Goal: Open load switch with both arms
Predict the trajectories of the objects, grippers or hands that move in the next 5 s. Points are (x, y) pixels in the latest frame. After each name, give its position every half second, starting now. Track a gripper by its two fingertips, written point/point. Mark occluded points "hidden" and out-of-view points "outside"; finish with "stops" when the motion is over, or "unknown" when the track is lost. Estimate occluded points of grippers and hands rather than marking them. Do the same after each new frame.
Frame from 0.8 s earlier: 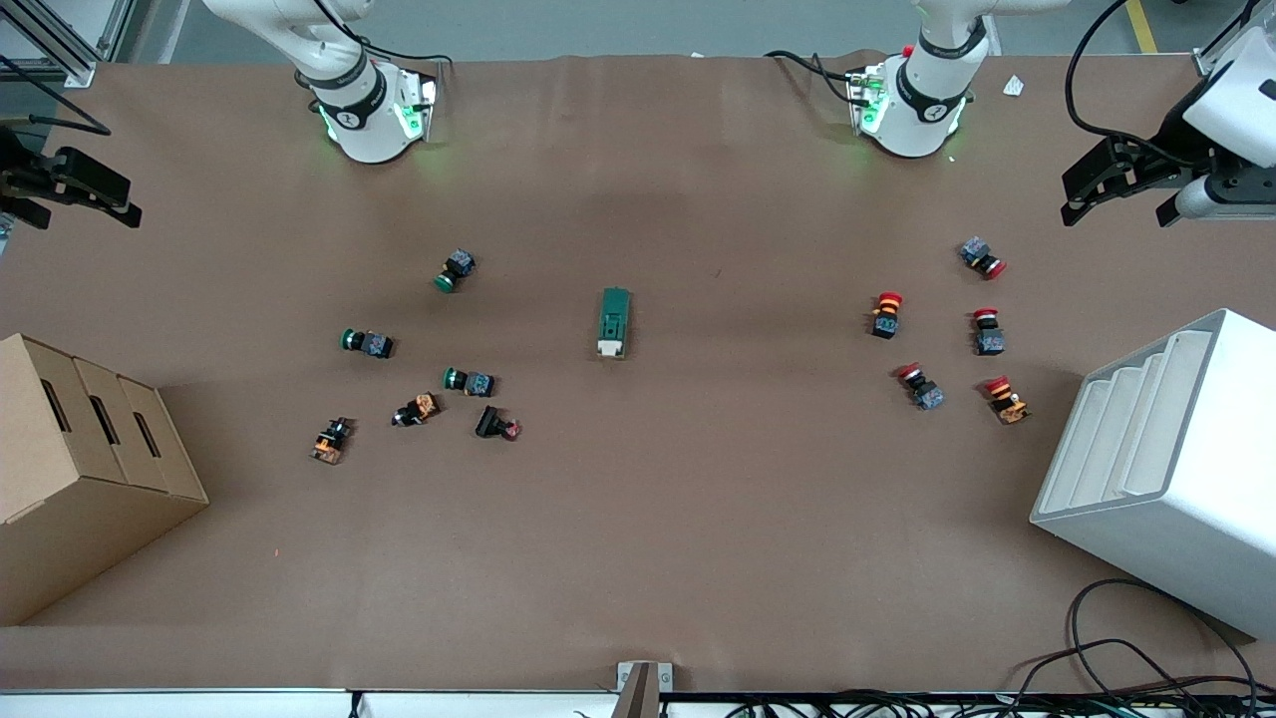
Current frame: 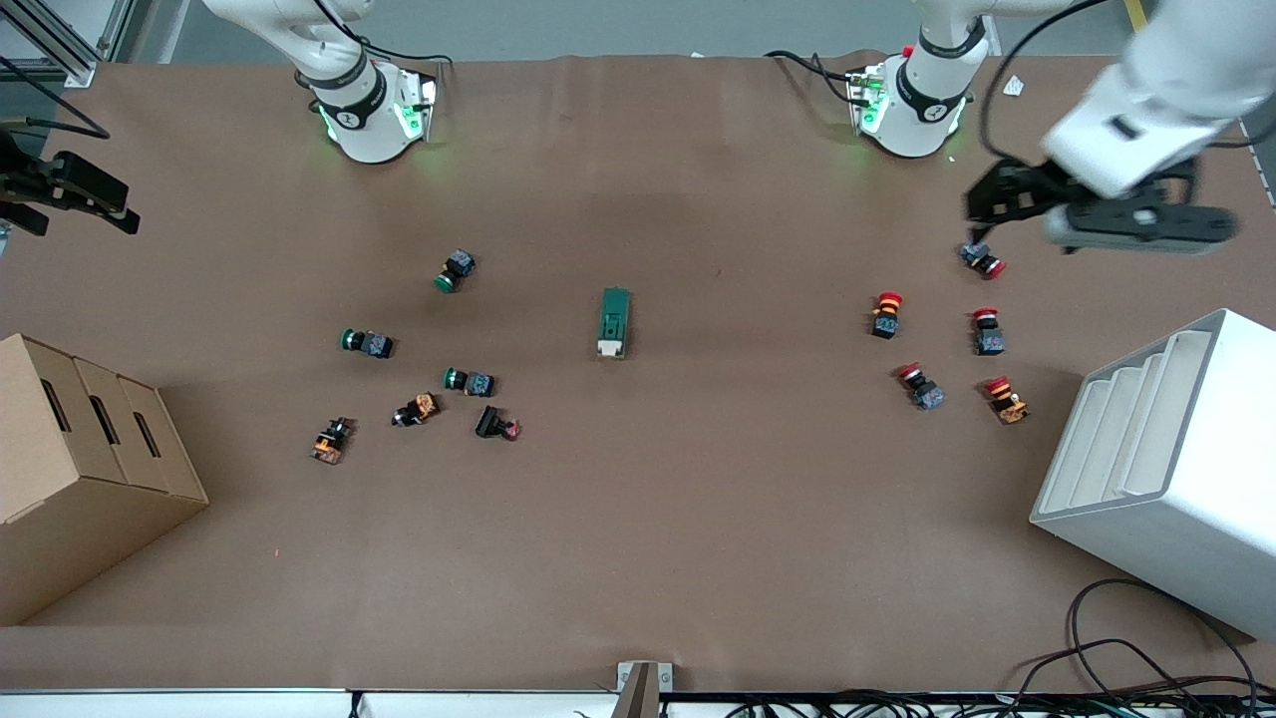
robot's left gripper: (978, 237)/(1064, 245) (756, 253)/(829, 255) (626, 238)/(685, 229) (592, 245)/(644, 237) (587, 271)/(637, 270) (589, 292)/(637, 293) stops
robot's right gripper: (49, 228)/(134, 226) (56, 228)/(139, 226) (54, 227)/(137, 225) (77, 264)/(159, 265) (213, 273)/(284, 296) (343, 302)/(398, 338) (464, 315)/(501, 361) (544, 318)/(566, 367) (579, 314)/(594, 364) (596, 305)/(610, 354) (594, 286)/(611, 335)

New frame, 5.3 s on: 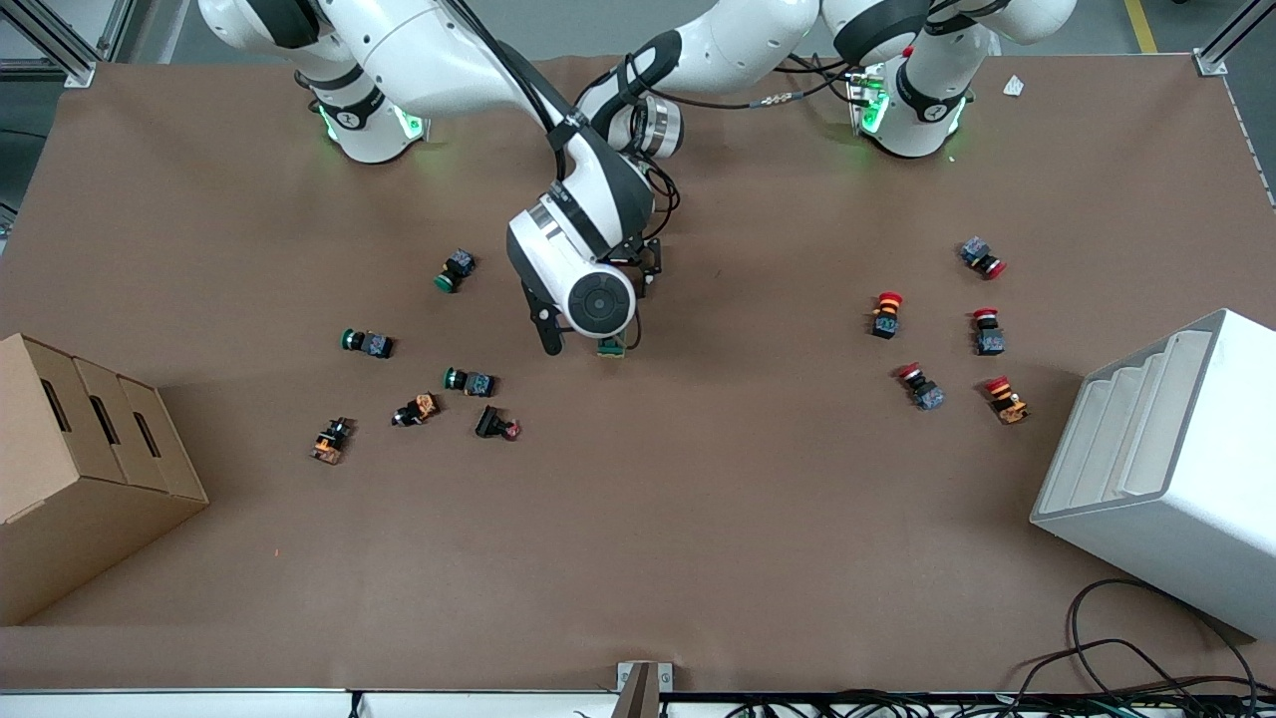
robot's left gripper: (594, 295)/(642, 298) (594, 295)/(642, 298) (594, 295)/(642, 298) (594, 296)/(642, 298) (579, 275)/(628, 267) (571, 285)/(627, 270) (620, 327)/(685, 311) (725, 348)/(802, 338) (906, 315)/(996, 317) (1002, 251)/(1095, 255) (1056, 221)/(1147, 228)
robot's right gripper: (587, 265)/(605, 315) (590, 249)/(608, 297) (589, 252)/(606, 299) (510, 268)/(543, 316) (297, 310)/(357, 337) (127, 338)/(202, 340) (55, 340)/(137, 340) (56, 334)/(136, 333) (58, 319)/(138, 317) (53, 272)/(136, 271) (44, 227)/(128, 225)

